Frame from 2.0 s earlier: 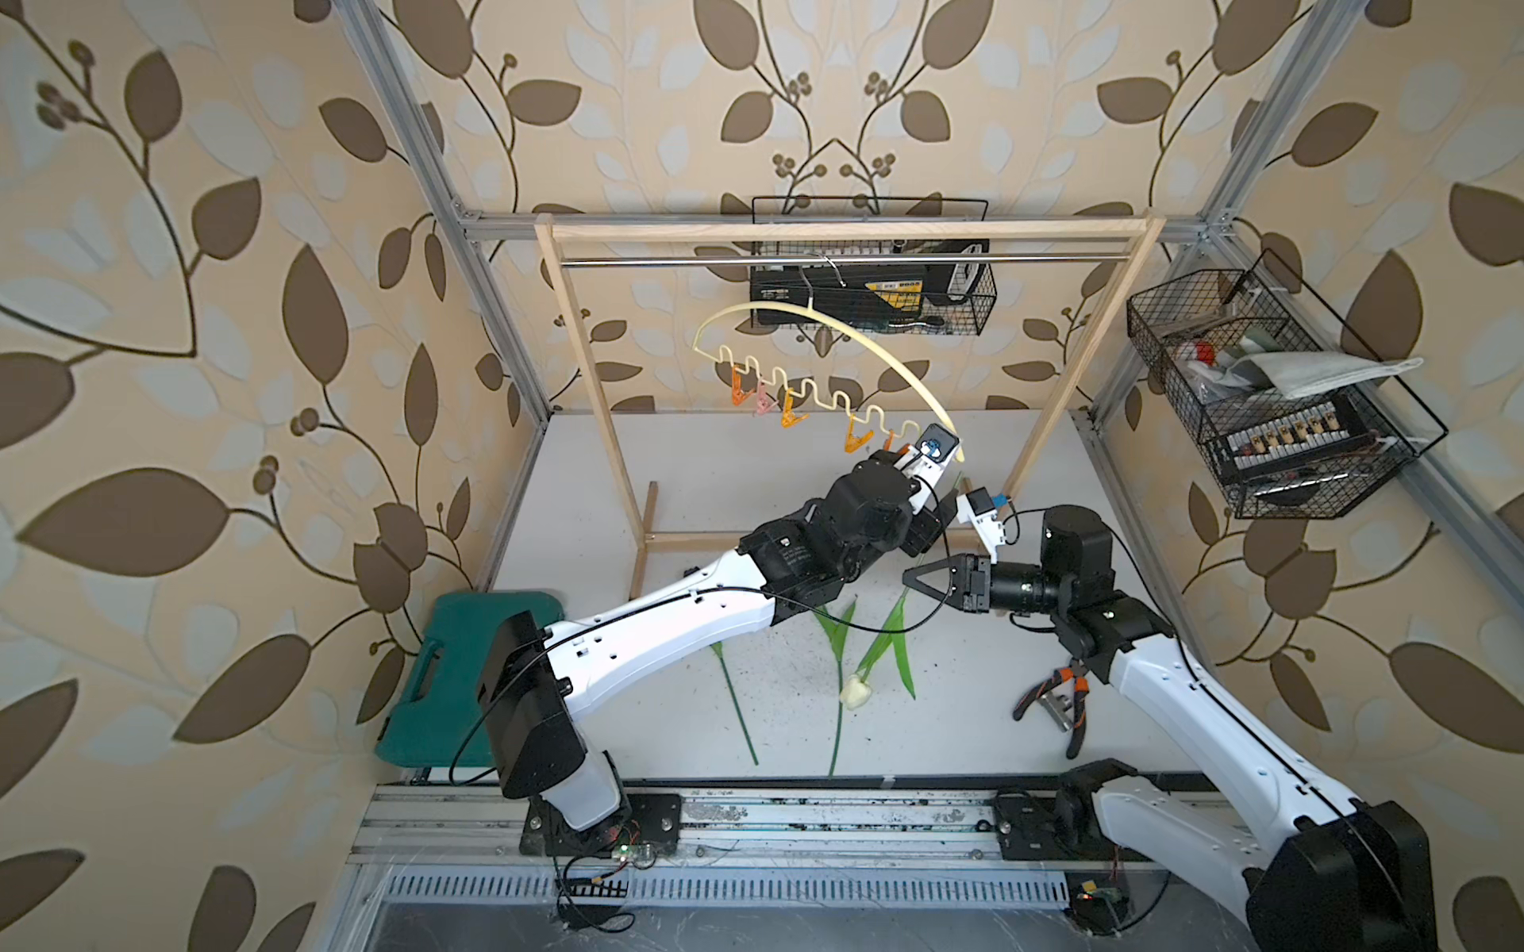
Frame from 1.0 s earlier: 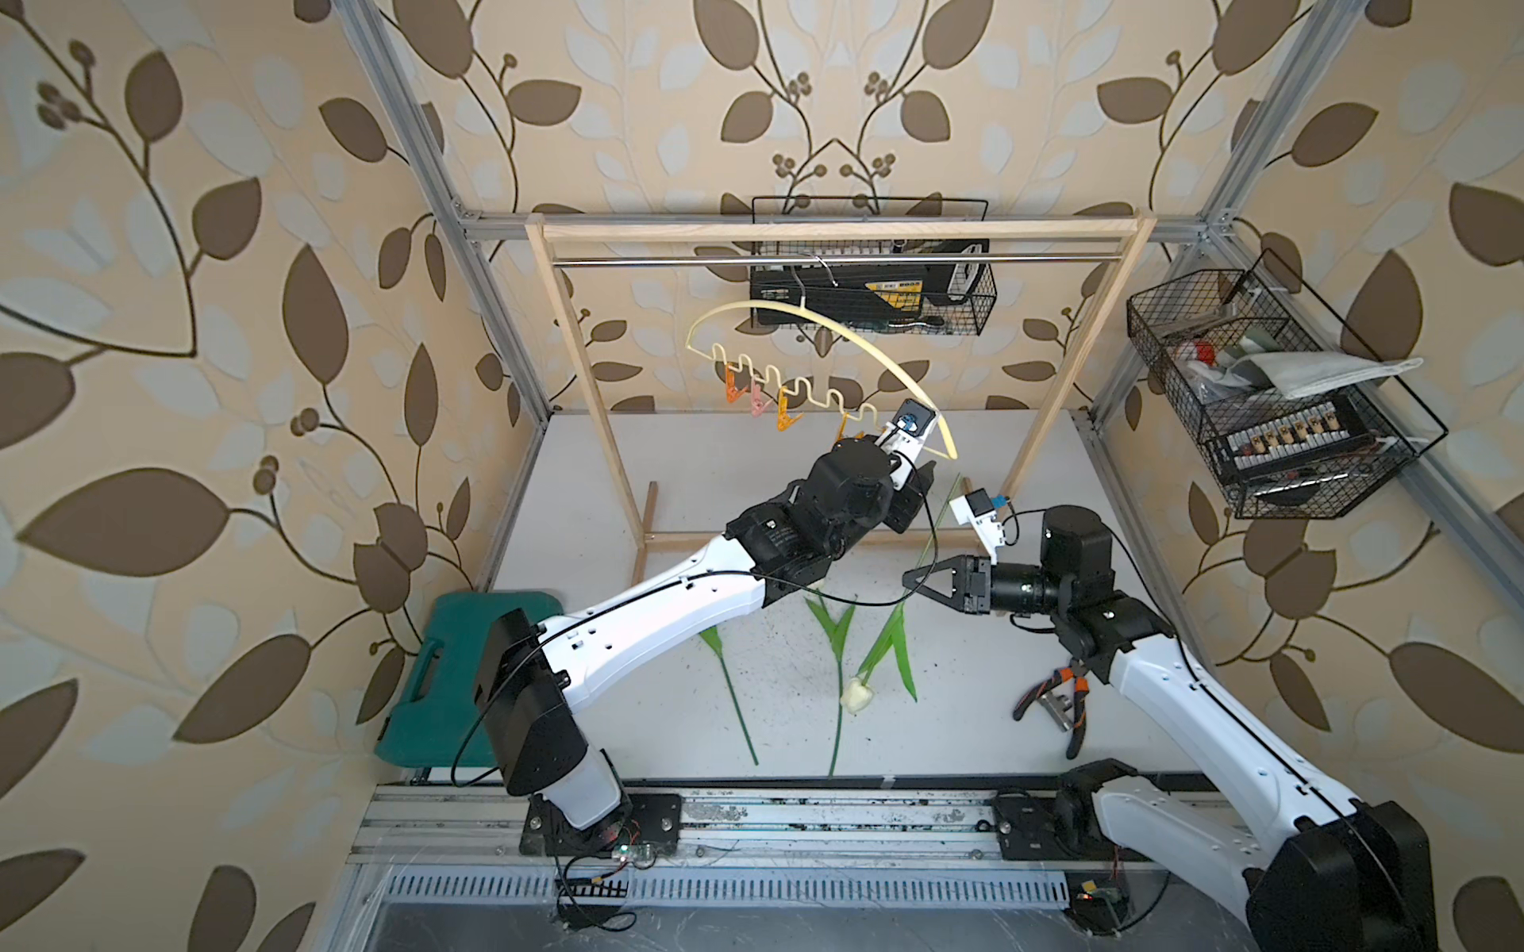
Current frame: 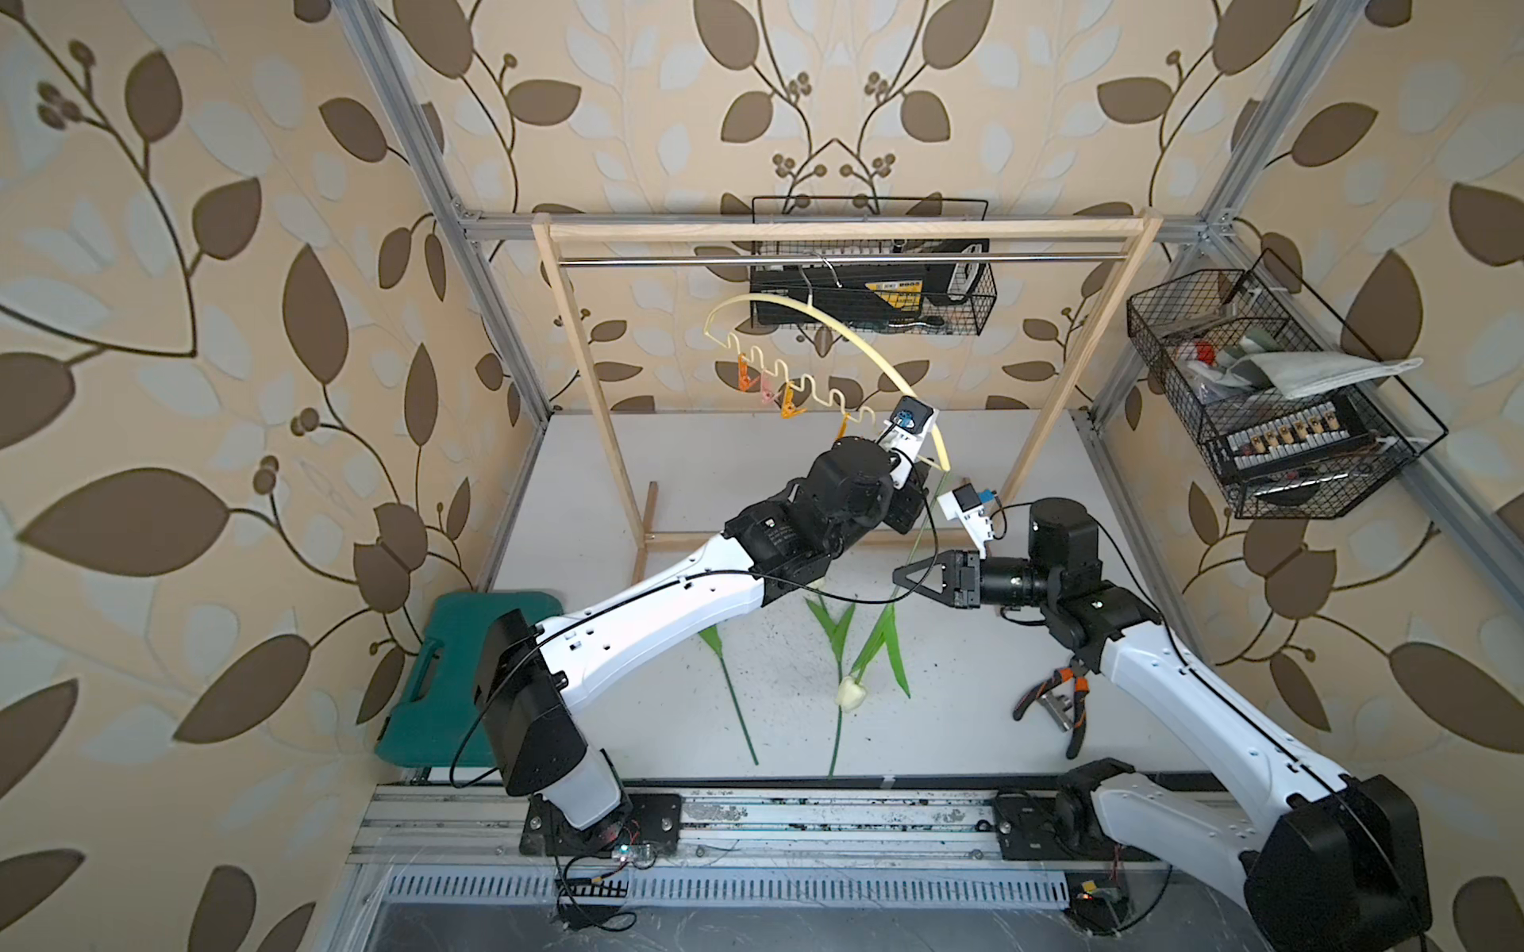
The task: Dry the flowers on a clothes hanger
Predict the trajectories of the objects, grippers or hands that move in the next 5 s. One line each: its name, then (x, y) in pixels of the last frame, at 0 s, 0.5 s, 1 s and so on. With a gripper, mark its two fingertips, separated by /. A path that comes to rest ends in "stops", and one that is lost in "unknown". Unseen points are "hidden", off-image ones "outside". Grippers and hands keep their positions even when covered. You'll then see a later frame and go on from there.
yellow clip hanger: (826, 369) (805, 374) (800, 371) (800, 371) (800, 371) (800, 371) (803, 371) (805, 371) (800, 371) stops
white tulip: (888, 612) (874, 590) (862, 583) (858, 581) (858, 580) (860, 578) (862, 578) (860, 574) (862, 567) (872, 535) (851, 532)
robot's left gripper: (910, 450)/(929, 463) (899, 444)/(918, 453) (894, 449)/(912, 456) (894, 448)/(912, 454) (896, 447)/(914, 452) (896, 448)/(913, 454) (895, 448)/(914, 454) (898, 448)/(912, 452) (882, 443)/(925, 456) (864, 450)/(924, 468) (836, 452)/(903, 473)
robot's right gripper: (895, 577)/(895, 577) (878, 556)/(878, 556) (866, 548)/(866, 548) (860, 547)/(860, 547) (863, 544)/(863, 544) (863, 546)/(863, 546) (865, 546)/(866, 546) (865, 540)/(865, 540) (865, 540)/(865, 539) (871, 542)/(882, 540) (904, 569)/(927, 565)

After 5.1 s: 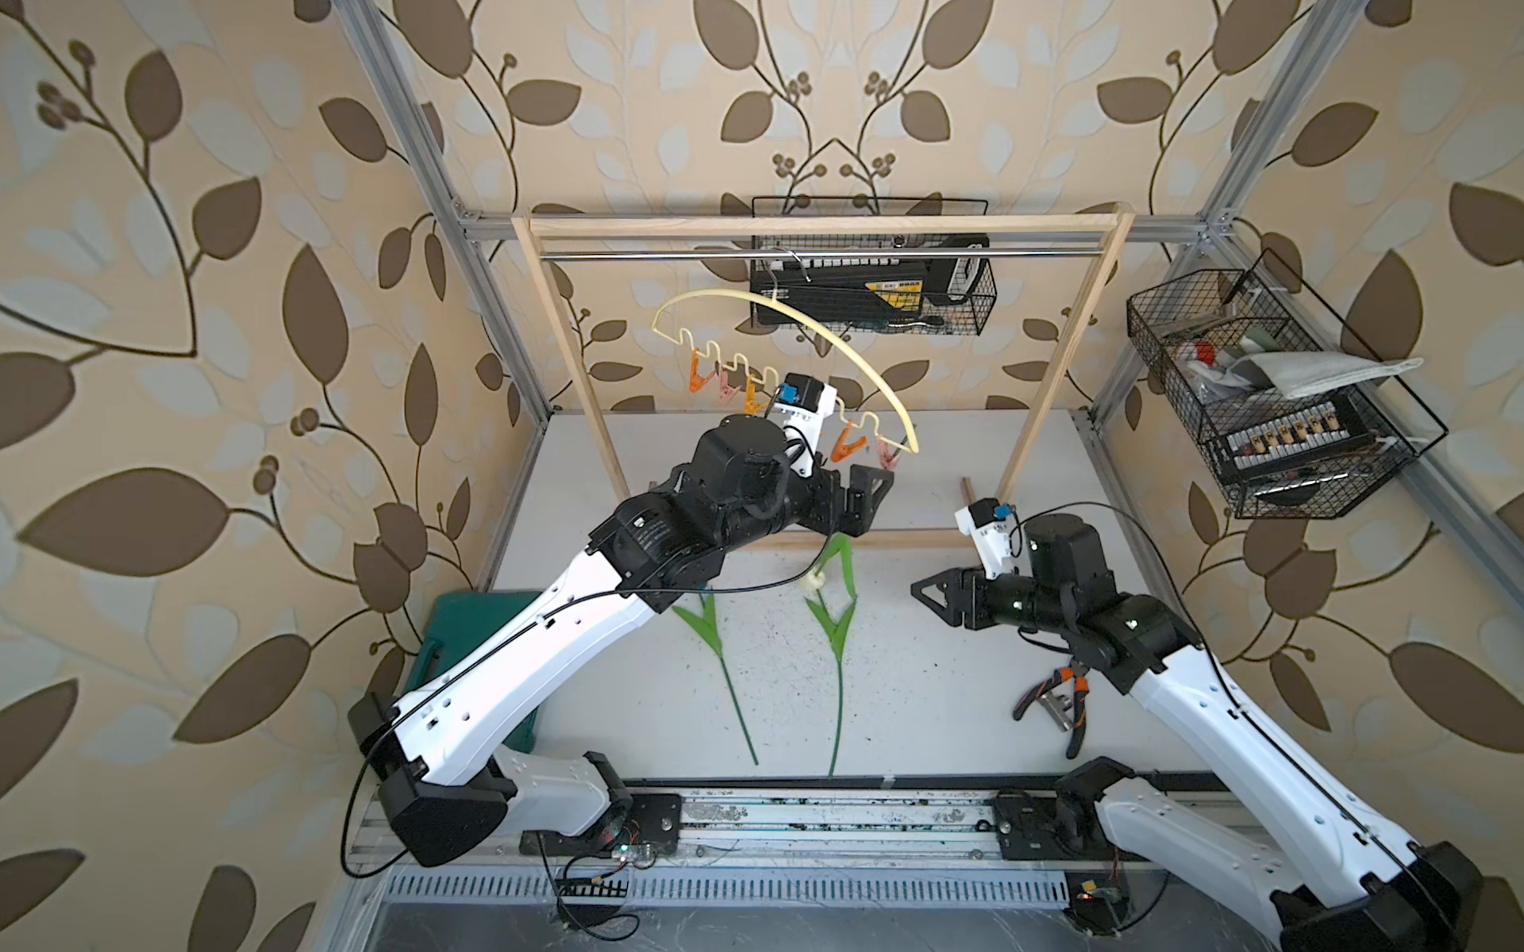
white tulip: (845, 533) (864, 545) (822, 545) (806, 558) (812, 551) (812, 557) (822, 545) (824, 547) stops
white tulip: (836, 654) (836, 654) (836, 654) (836, 654) (835, 655) (831, 659) (879, 619) (898, 581) (903, 563) (909, 552) (905, 543)
robot's left gripper: (822, 458)/(889, 477) (736, 495)/(800, 495) (728, 516)/(788, 513) (700, 583)/(753, 573) (696, 590)/(742, 580) (703, 595)/(746, 585) (732, 590)/(769, 584) (811, 635)/(843, 653) (847, 642)/(880, 660) (879, 641)/(897, 651) (884, 642)/(887, 643)
robot's right gripper: (913, 589)/(937, 585) (896, 692)/(915, 683) (850, 696)/(868, 687) (825, 679)/(844, 673) (833, 673)/(844, 671) (841, 668)/(842, 668) (883, 637)/(885, 637) (901, 606)/(901, 607) (898, 591)/(899, 592) (908, 581)/(909, 582) (907, 578)/(914, 586)

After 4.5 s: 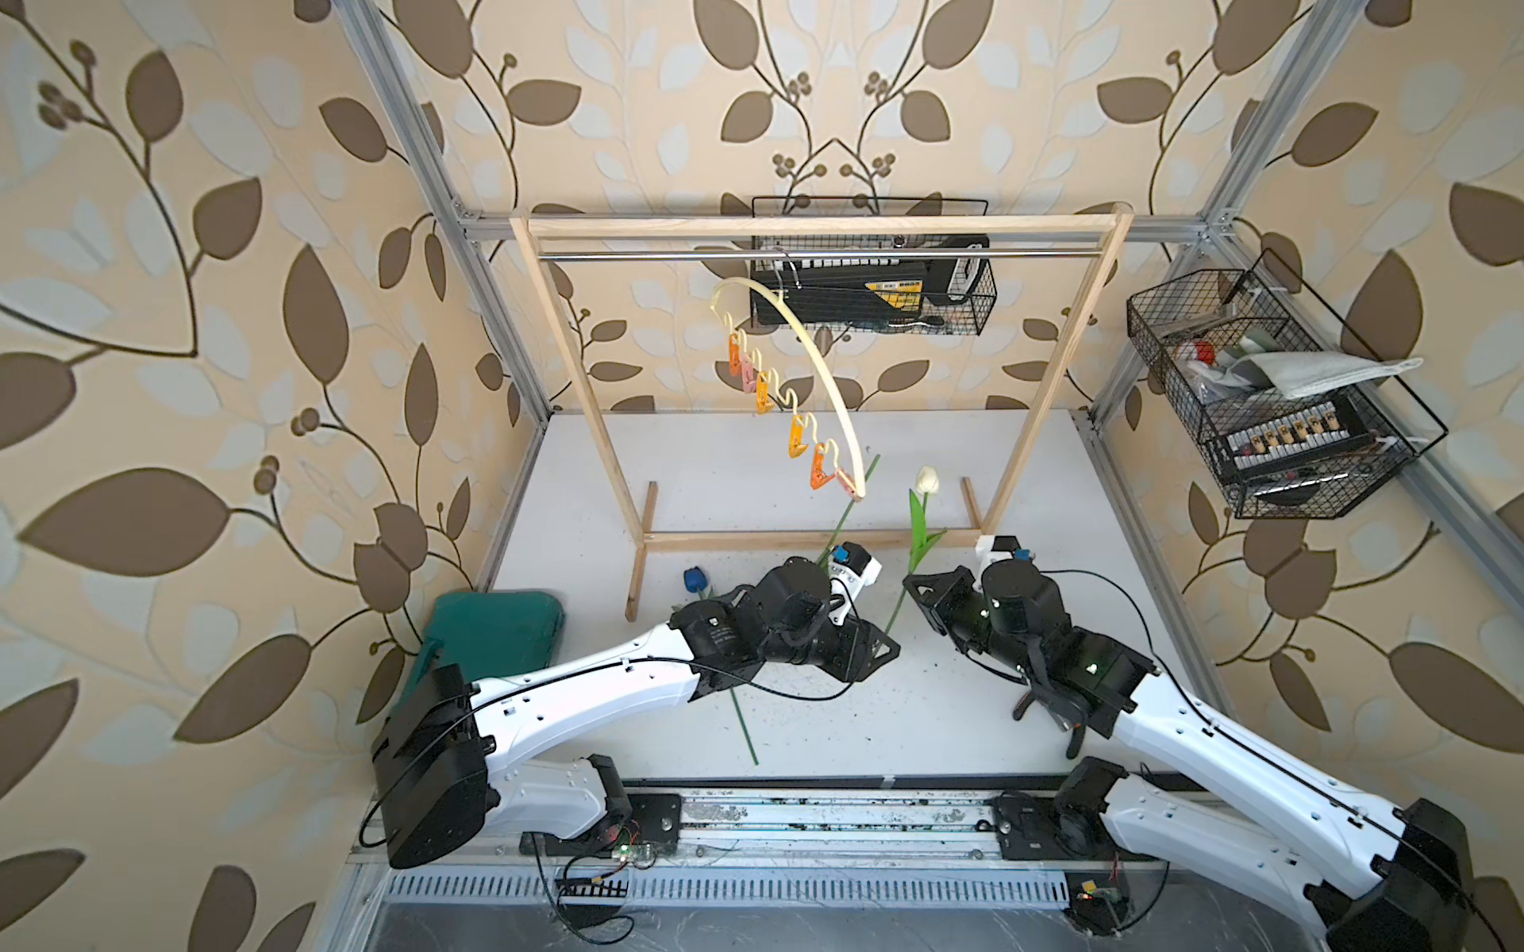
white tulip: (831, 545) (835, 543) (838, 540) (841, 540) (842, 540) (847, 537) (852, 534) stops
white tulip: (910, 552) (905, 544) (900, 535) (867, 559) (873, 608) (875, 629) (879, 629) (893, 638) (868, 630) (846, 626) (835, 627)
robot's left gripper: (878, 641)/(898, 651) (884, 643)/(887, 644) (865, 604)/(868, 604) (840, 625)/(842, 625) (842, 656)/(844, 655) (837, 667)/(839, 665) (836, 667)/(838, 666) (836, 651)/(838, 650) (775, 578)/(820, 571) (793, 503)/(834, 520) (815, 468)/(861, 494)
robot's right gripper: (908, 581)/(909, 582) (909, 579)/(912, 584) (935, 613)/(958, 611) (922, 658)/(940, 631) (876, 659)/(890, 618) (862, 646)/(873, 619) (867, 635)/(875, 616) (873, 634)/(874, 631) (873, 623)/(874, 621) (856, 582)/(857, 582) (844, 587)/(845, 587)

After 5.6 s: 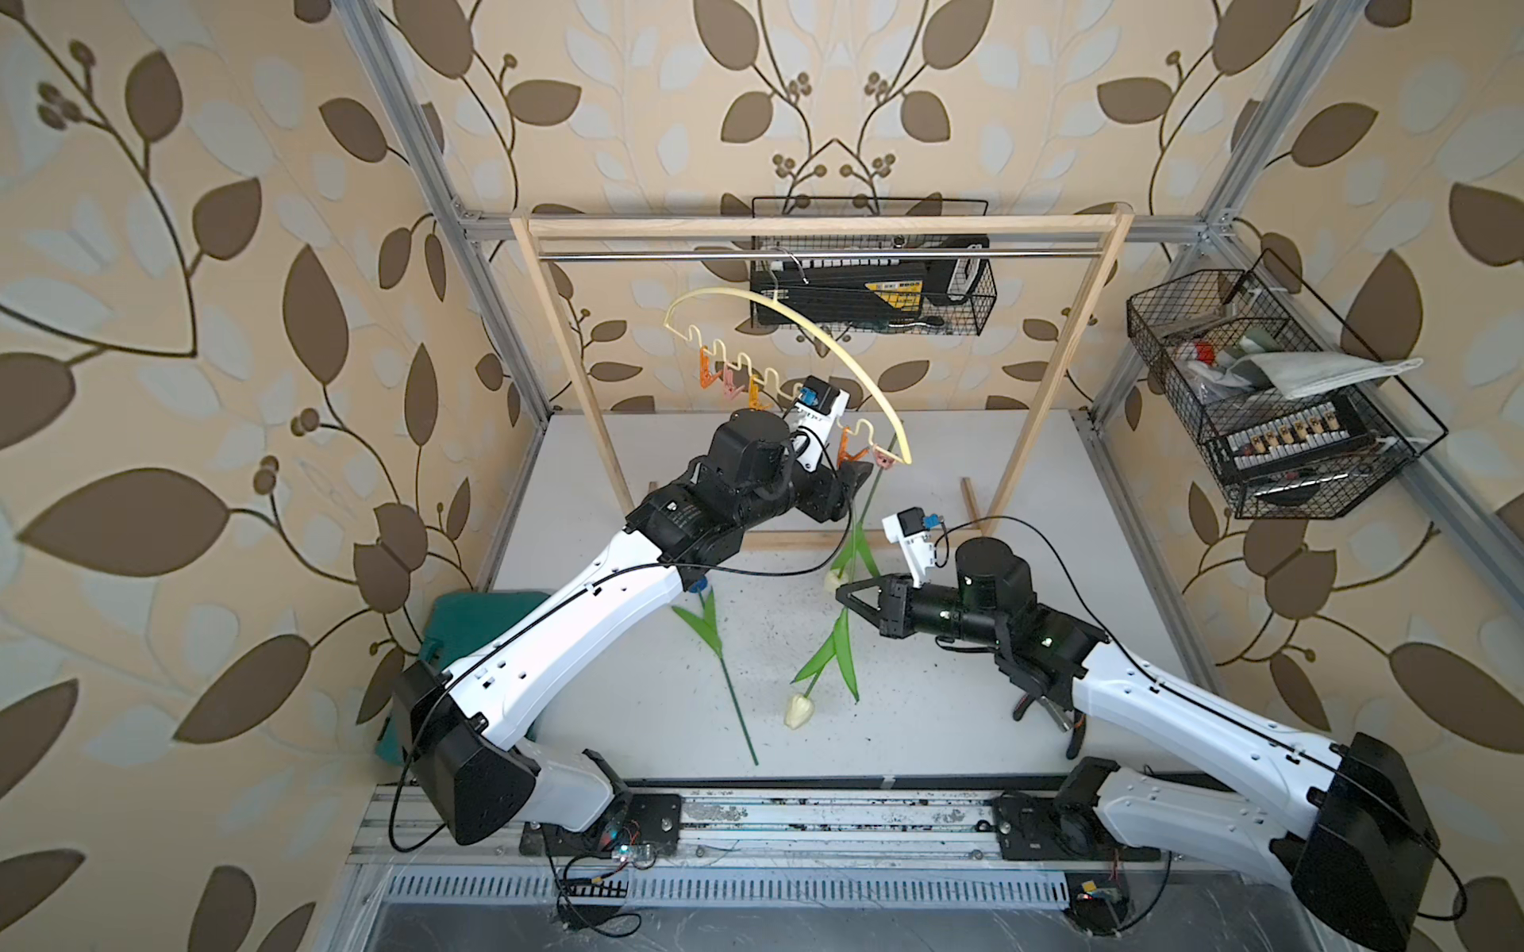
white tulip: (833, 633) (835, 629) (838, 628) (838, 628) (838, 628) (836, 629) (829, 623) (814, 598) (801, 576) stops
robot's left gripper: (827, 444)/(870, 468) (830, 437)/(873, 462) (835, 431)/(874, 453) (834, 428)/(874, 450) (839, 427)/(873, 446) stops
robot's right gripper: (839, 593)/(840, 593) (844, 588)/(845, 588) (846, 589)/(847, 589) (847, 588)/(848, 588) (847, 589)/(847, 589) (844, 588)/(845, 588) (840, 590)/(841, 590) (824, 559)/(825, 559) (814, 537)/(815, 537) stops

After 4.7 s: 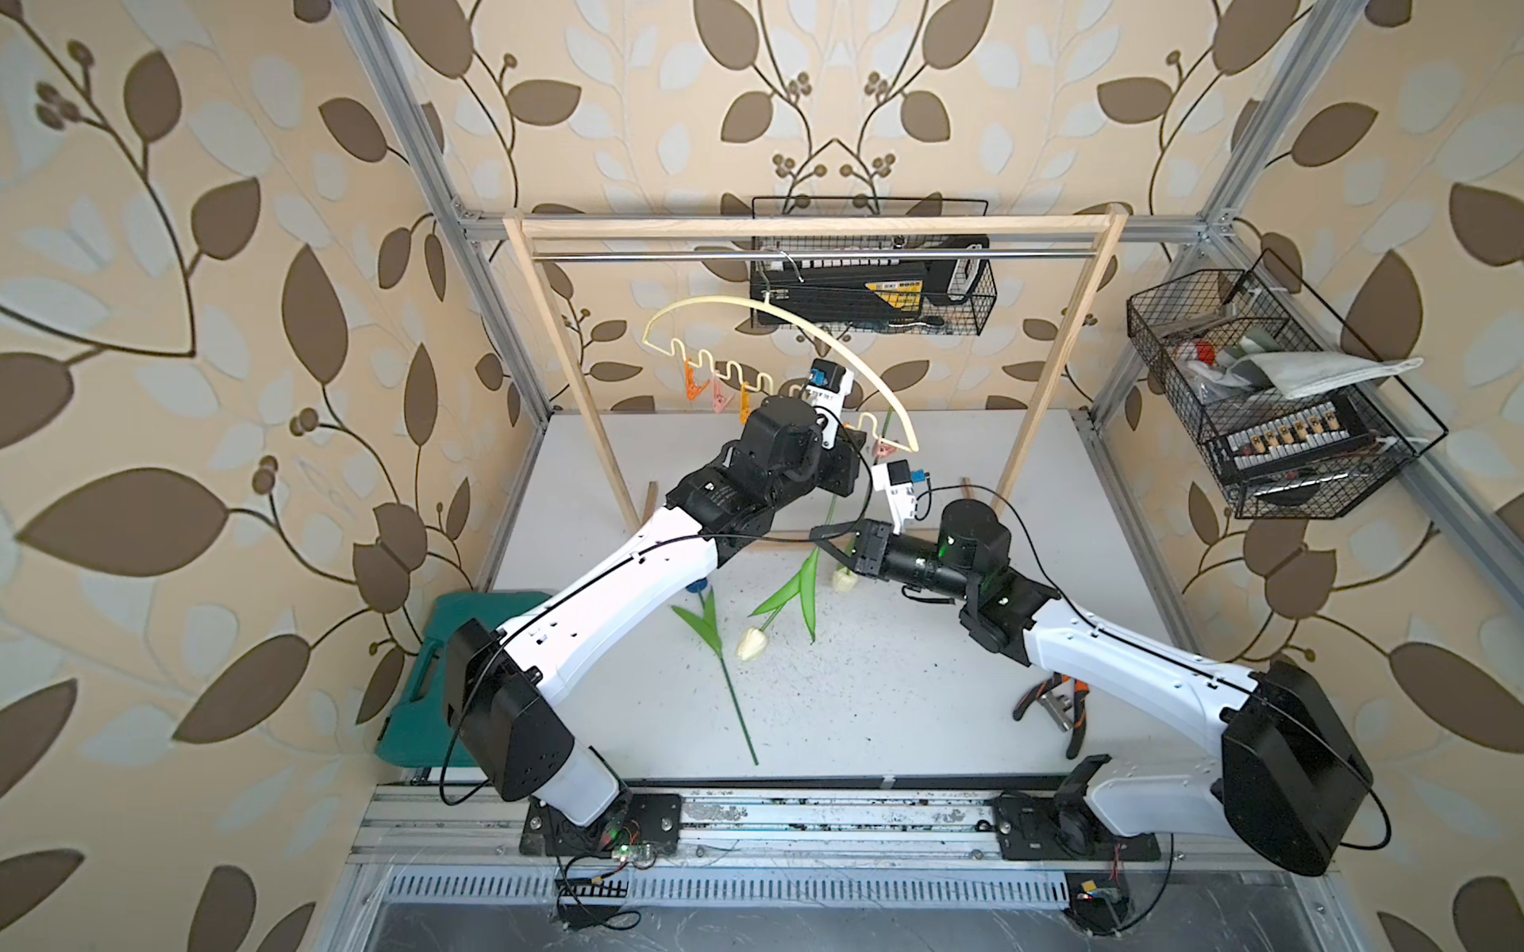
yellow clip hanger: (781, 371) (788, 369) (782, 369) (789, 370) (795, 374) (781, 374) (746, 378) (728, 385) (739, 394) (753, 405) (785, 393)
white tulip: (862, 521) (857, 524) (856, 521) (865, 520) (873, 519) (858, 521) (849, 536) (777, 569) (783, 586) (803, 600) (840, 546)
white tulip: (798, 574) (798, 574) (798, 572) (798, 571) (799, 567) (806, 549) (811, 518) (746, 541) (753, 556) (774, 569) (819, 531)
robot's left gripper: (850, 432)/(861, 436) (844, 431)/(867, 437) (848, 435)/(860, 438) (840, 432)/(871, 441) (821, 430)/(883, 447) (808, 448)/(871, 463) (775, 460)/(841, 467) (738, 457)/(796, 456) (780, 480)/(836, 483) (794, 493)/(846, 495) (806, 461)/(854, 477)
robot's right gripper: (813, 533)/(814, 533) (813, 533)/(814, 534) (814, 533)/(814, 533) (813, 531)/(813, 531) (815, 529)/(816, 529) (814, 529)/(823, 532) (829, 547)/(844, 547) (843, 577)/(858, 576) (846, 588)/(861, 586) stops

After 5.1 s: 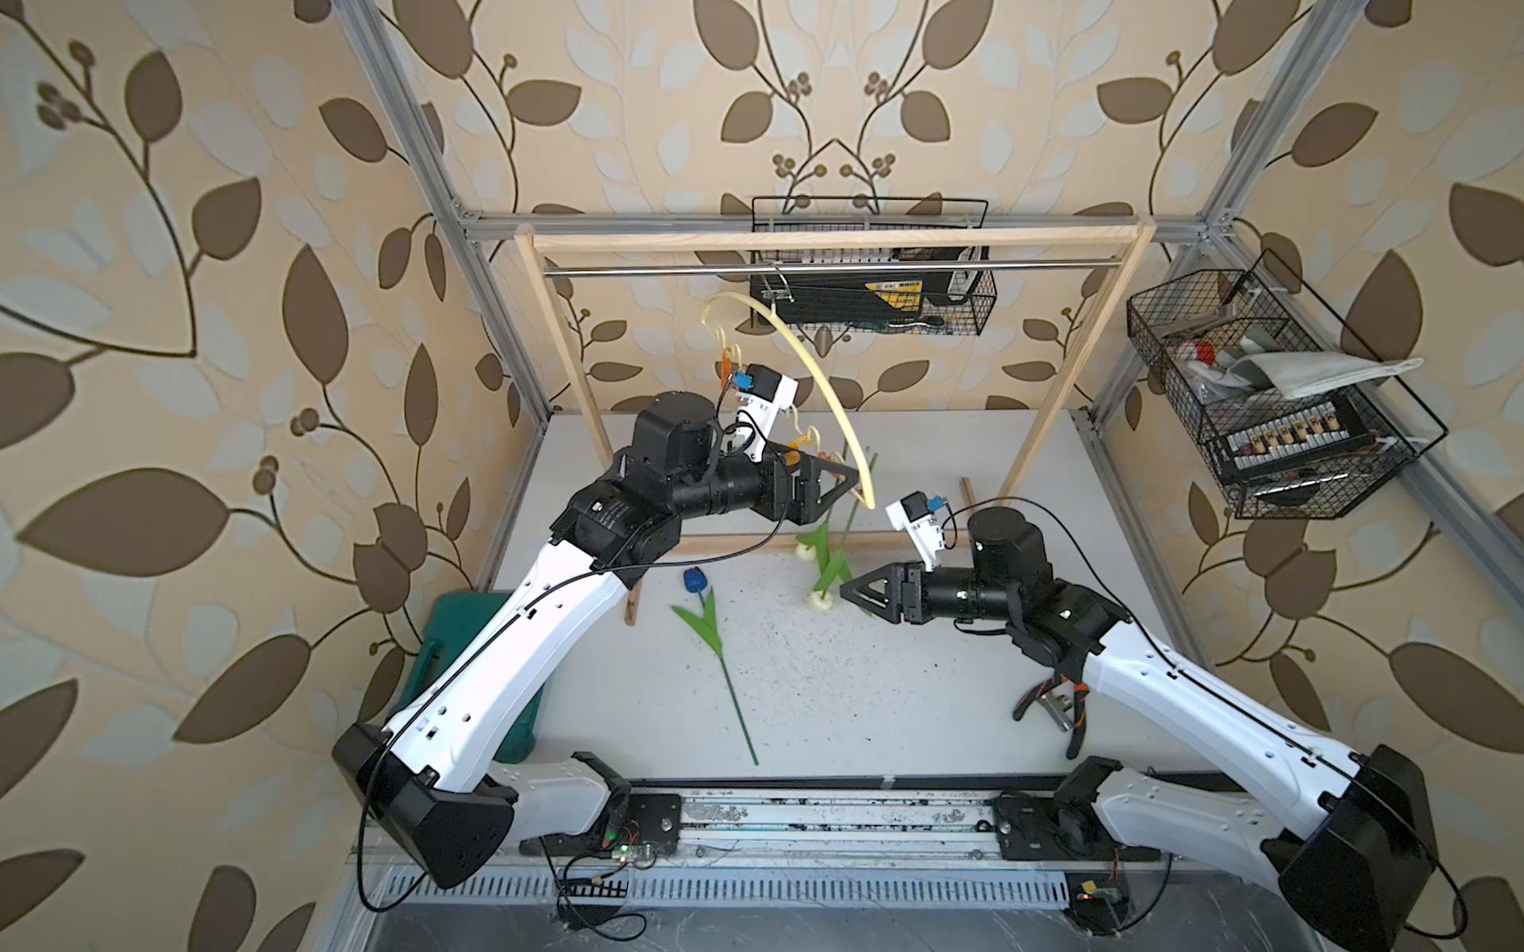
white tulip: (838, 545) (838, 547) (854, 540) (861, 531) (853, 553) (831, 555) (813, 570) (795, 571) (801, 562) (803, 558) (810, 553)
white tulip: (819, 528) (806, 534) (829, 537) (822, 531) (815, 532) (809, 539) (792, 540) stops
blue tulip: (717, 650) (717, 650) (717, 650) (717, 650) (717, 650) (717, 650) (712, 654) (714, 656) (700, 606) (688, 584) (692, 570)
robot's left gripper: (808, 459)/(856, 476) (822, 457)/(869, 474) (828, 449)/(872, 468) (793, 489)/(840, 507) (665, 554)/(729, 548) (592, 607)/(645, 564) (599, 622)/(638, 575) (614, 608)/(643, 573) (656, 587)/(675, 570) (688, 595)/(704, 583) (692, 595)/(714, 580)
robot's right gripper: (843, 590)/(857, 587) (845, 590)/(859, 586) (846, 591)/(859, 587) (844, 595)/(857, 591) (845, 726)/(863, 709) (729, 731)/(753, 712) (720, 695)/(731, 688) (731, 691)/(732, 690) (728, 639)/(729, 638) (712, 628)/(713, 627) (719, 613)/(721, 613)

